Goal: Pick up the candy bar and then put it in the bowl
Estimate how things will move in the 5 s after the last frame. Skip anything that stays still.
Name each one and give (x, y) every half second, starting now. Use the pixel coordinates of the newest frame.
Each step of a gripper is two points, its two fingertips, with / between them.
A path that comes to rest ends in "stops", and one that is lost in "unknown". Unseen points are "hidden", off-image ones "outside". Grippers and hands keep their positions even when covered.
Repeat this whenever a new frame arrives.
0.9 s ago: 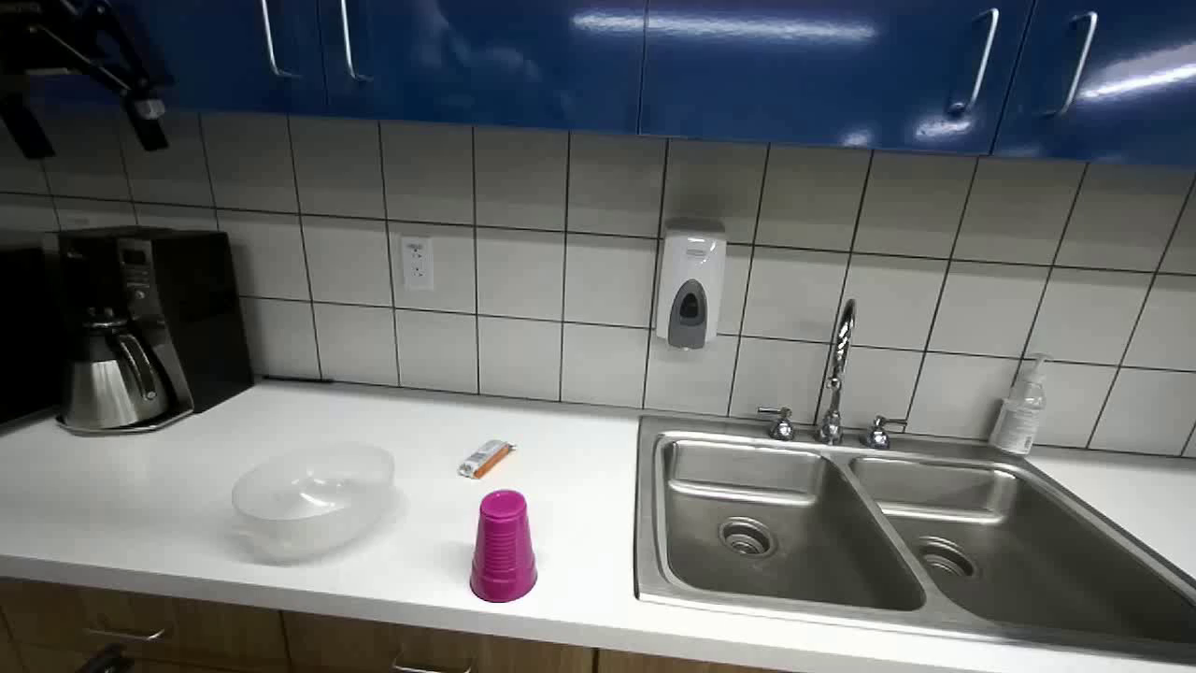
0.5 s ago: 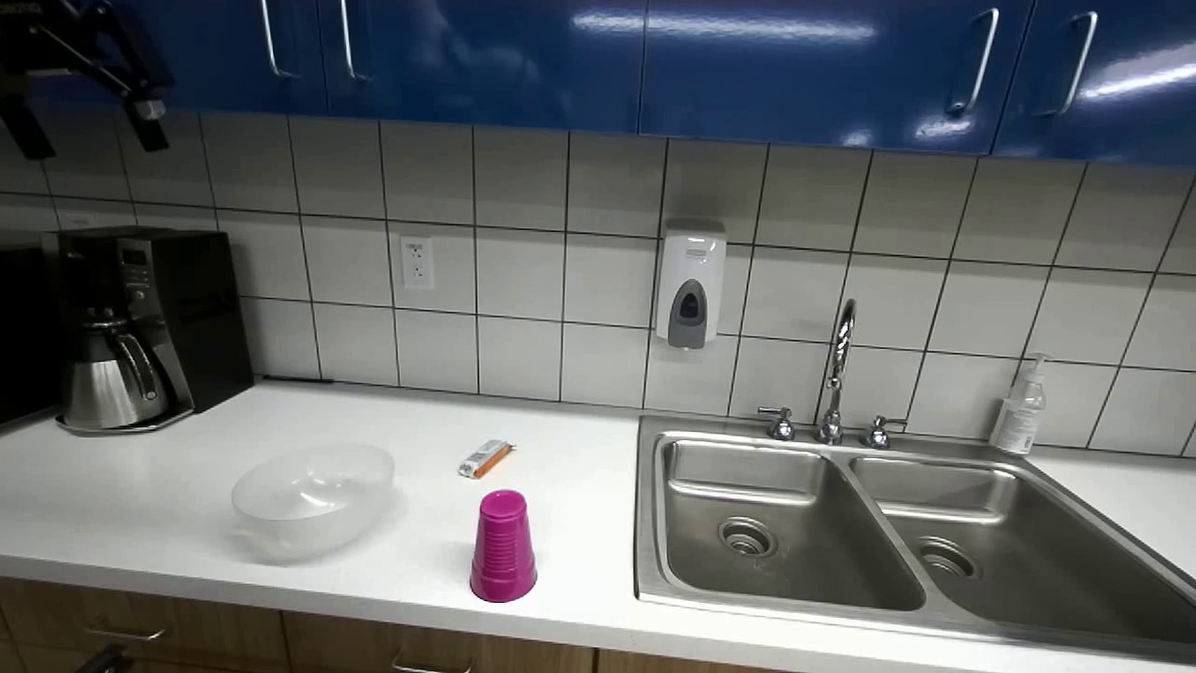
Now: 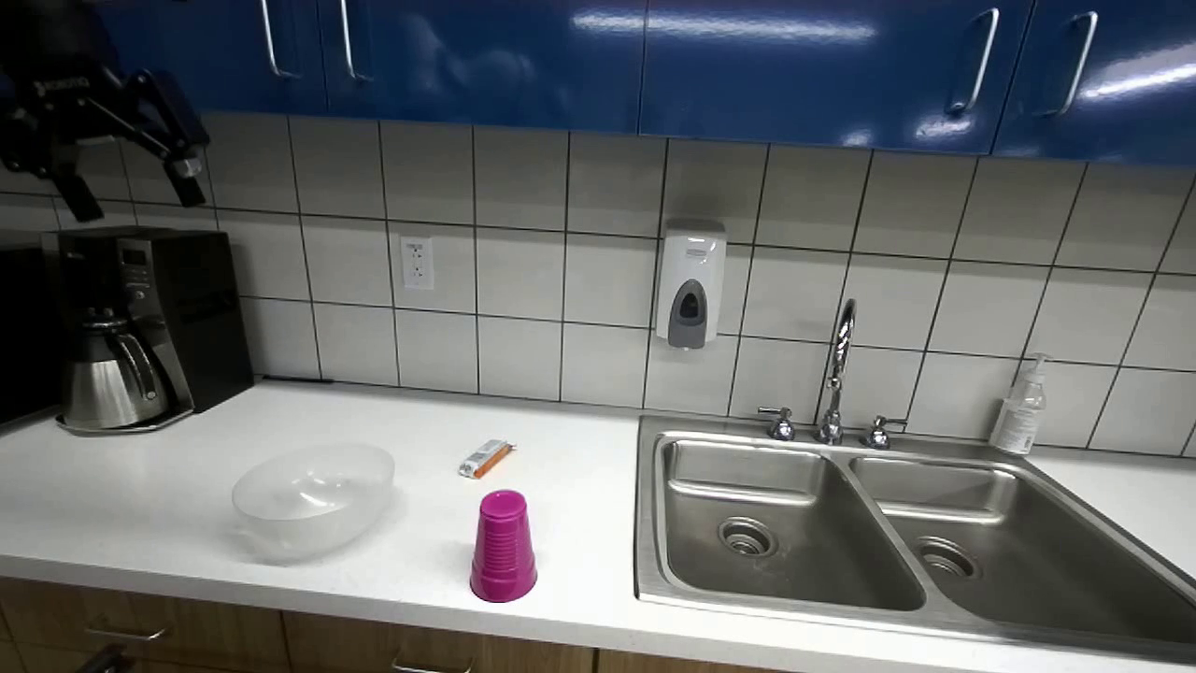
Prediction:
gripper: (198, 203)/(100, 218) (265, 269)/(184, 284) (343, 315)/(274, 321) (411, 341)/(350, 342) (463, 367)/(408, 368) (493, 384)/(445, 385) (492, 410)/(448, 407) (499, 440)/(457, 435) (504, 449)/(464, 443) (511, 458)/(472, 452) (512, 456)/(474, 449)

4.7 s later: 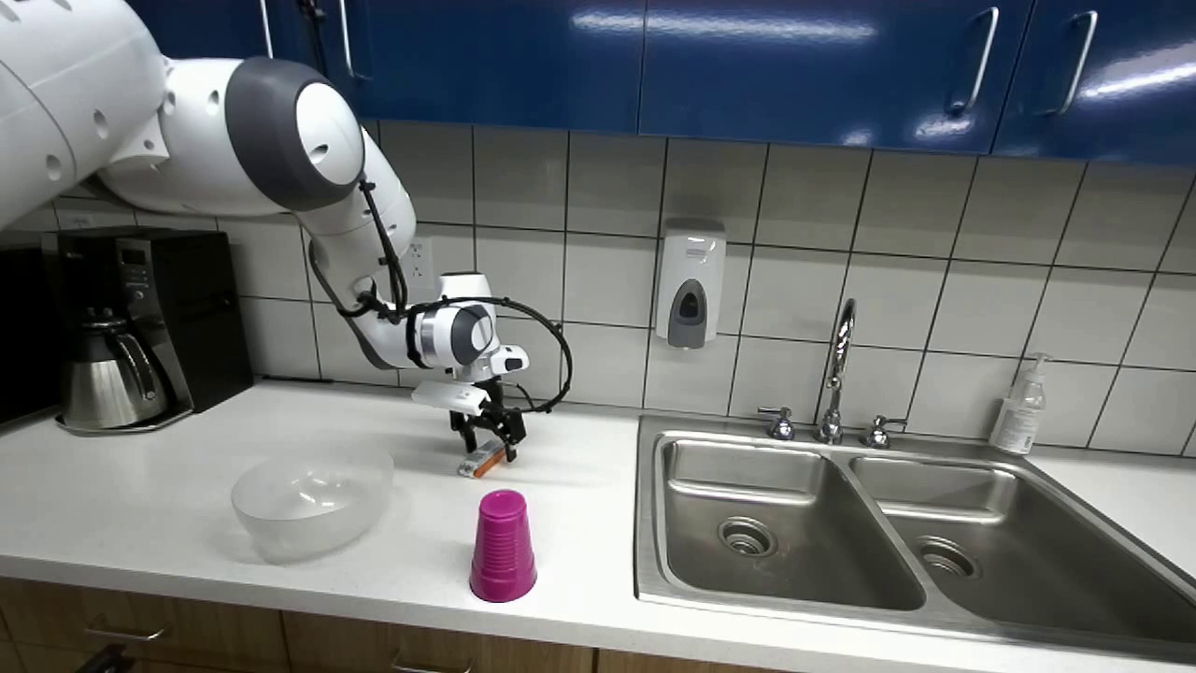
silver and orange candy bar: (486, 458) (486, 458) (486, 458) (486, 453) (470, 434) (424, 417) (366, 435) (339, 456) (325, 472) (329, 489) (335, 505)
gripper: (512, 459)/(473, 452) (508, 454)/(480, 449) (502, 456)/(485, 452) (504, 448)/(486, 445) (493, 429)/(475, 425) (446, 413)/(425, 409) (392, 428)/(367, 426) (357, 443)/(331, 441) (349, 470)/(322, 469) (354, 461)/(313, 461) (382, 435)/(326, 435)

